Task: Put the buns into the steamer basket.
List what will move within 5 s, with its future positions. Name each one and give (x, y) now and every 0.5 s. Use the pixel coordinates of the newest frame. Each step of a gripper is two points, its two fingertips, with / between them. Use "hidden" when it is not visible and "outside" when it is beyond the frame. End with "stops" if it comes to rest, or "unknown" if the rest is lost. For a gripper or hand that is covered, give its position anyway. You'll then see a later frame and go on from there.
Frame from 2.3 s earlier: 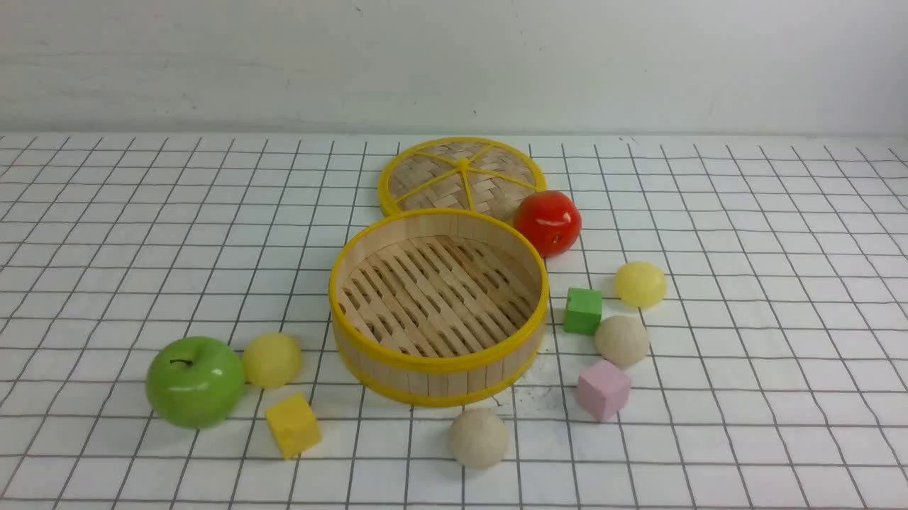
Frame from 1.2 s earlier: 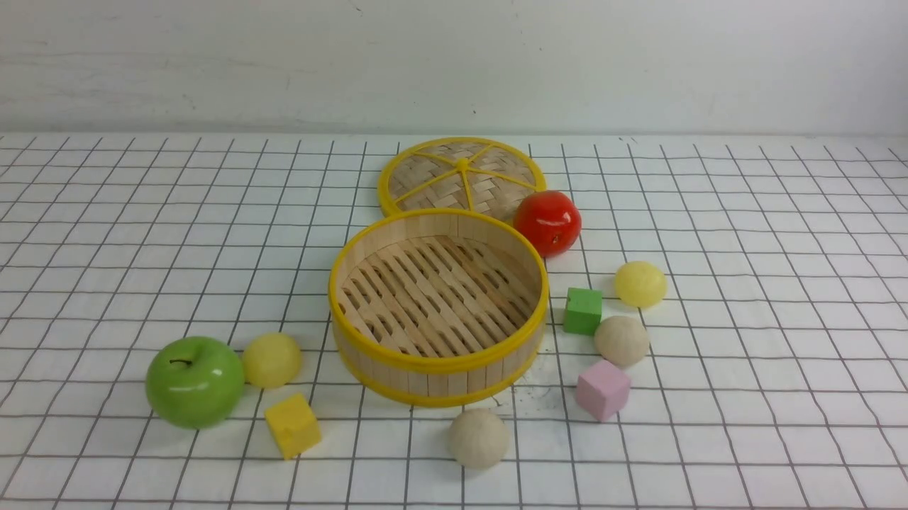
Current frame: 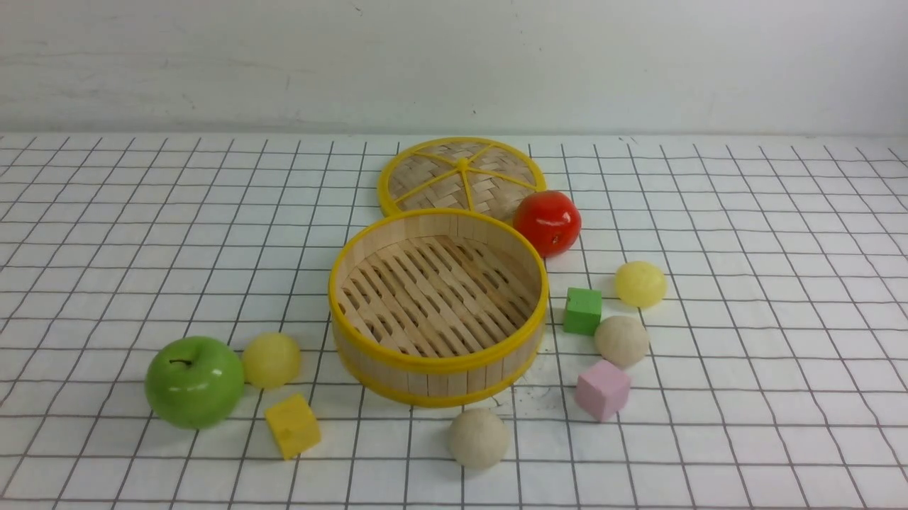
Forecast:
yellow bun: (271, 360) (271, 360) (271, 360) (271, 360) (271, 362) (271, 364) (276, 356) (295, 312) (366, 303) (384, 303) (392, 305)
robot's left gripper: outside (76, 315)/(107, 301) (197, 319)/(230, 317) (254, 319)/(280, 329) (264, 341)/(288, 350) (270, 348)/(288, 354) (277, 354)/(277, 354) (294, 293)/(294, 293) (379, 284)/(379, 284) (383, 290)/(391, 291) (352, 300)/(392, 303)

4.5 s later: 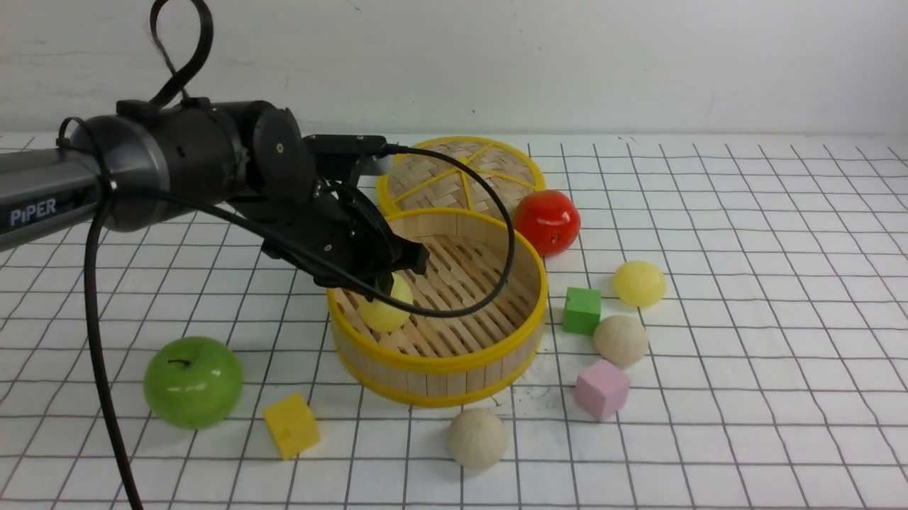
white bun: (478, 438) (478, 438) (478, 438) (478, 438) (478, 442) (476, 445) (500, 375) (466, 315) (450, 324) stops
robot's left gripper: (383, 290)/(391, 291) (352, 300)/(392, 303) (365, 394)/(410, 396) (449, 390)/(494, 403) (471, 421)/(501, 429) (480, 432)/(484, 434) (503, 374)/(504, 374) (481, 275)/(482, 275) (445, 313)/(468, 316) (353, 181)/(392, 186) outside

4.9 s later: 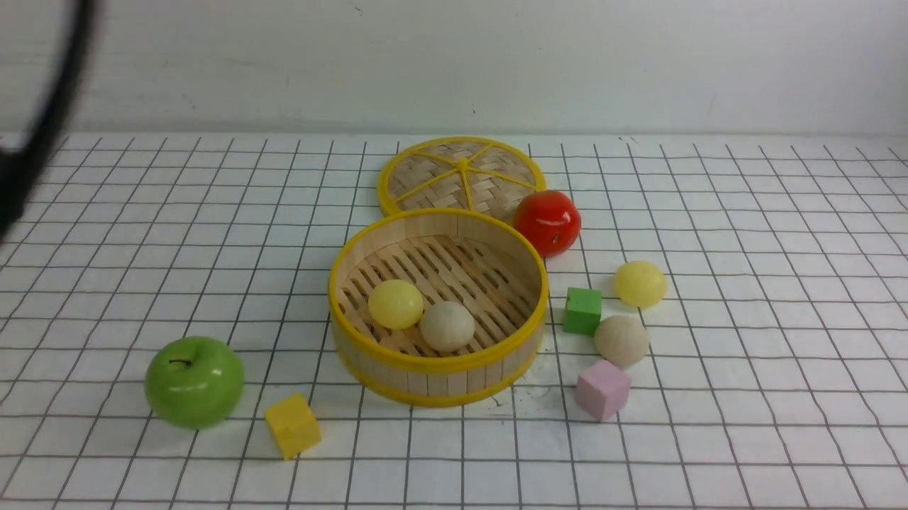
robot's left gripper: outside/(3, 175) outside outside outside outside outside stops
robot's right gripper: outside outside outside outside outside outside outside outside outside outside (781, 260)/(814, 257)

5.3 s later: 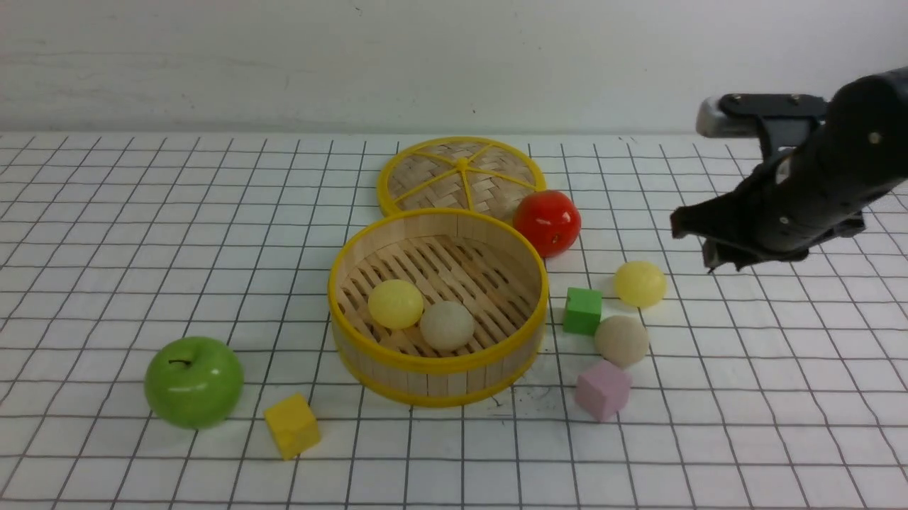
yellow bun: (640, 283) (640, 283) (640, 283) (640, 283) (640, 284) (618, 280) (562, 266) (506, 251) (488, 272) (480, 281) (480, 282)
robot's right gripper: (707, 256)/(736, 255) (673, 249)/(700, 249) (658, 260)/(684, 261) (638, 260)/(667, 262) (631, 265)/(658, 268) (643, 278)/(644, 278) (647, 221)/(648, 221) (511, 229)/(513, 229) (477, 255)/(481, 255) (467, 250)/(503, 248) (562, 137)/(610, 127)

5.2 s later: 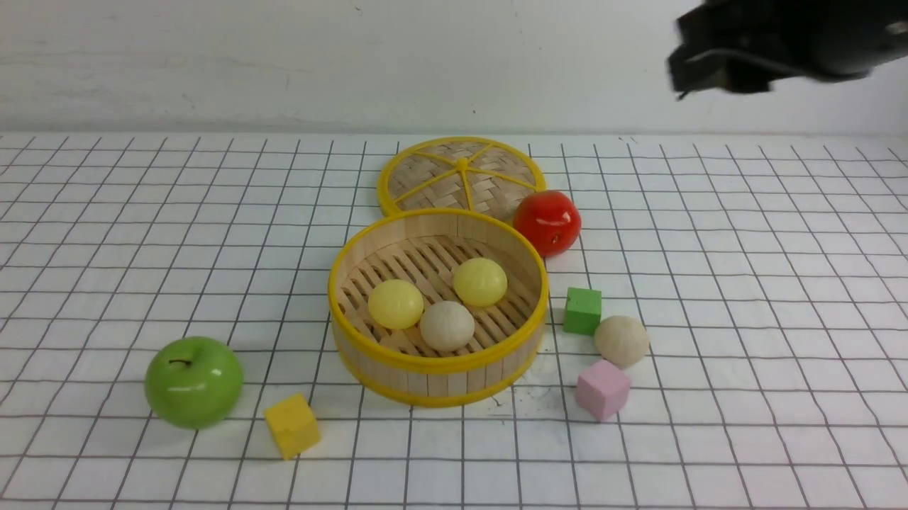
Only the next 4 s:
robot's right gripper: (679, 67)/(738, 60) outside outside outside outside outside stops

